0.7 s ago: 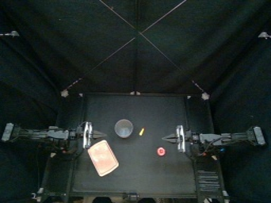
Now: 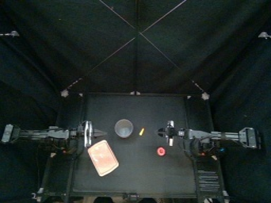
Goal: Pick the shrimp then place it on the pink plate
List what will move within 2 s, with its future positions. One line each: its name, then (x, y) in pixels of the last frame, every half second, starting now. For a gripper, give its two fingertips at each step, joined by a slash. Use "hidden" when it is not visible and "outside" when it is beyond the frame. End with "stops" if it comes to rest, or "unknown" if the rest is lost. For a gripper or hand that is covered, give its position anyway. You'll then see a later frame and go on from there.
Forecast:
right gripper: (155, 131)/(155, 133) (153, 126)/(152, 137) (148, 127)/(149, 137) (143, 128)/(146, 136) (140, 128)/(144, 136)

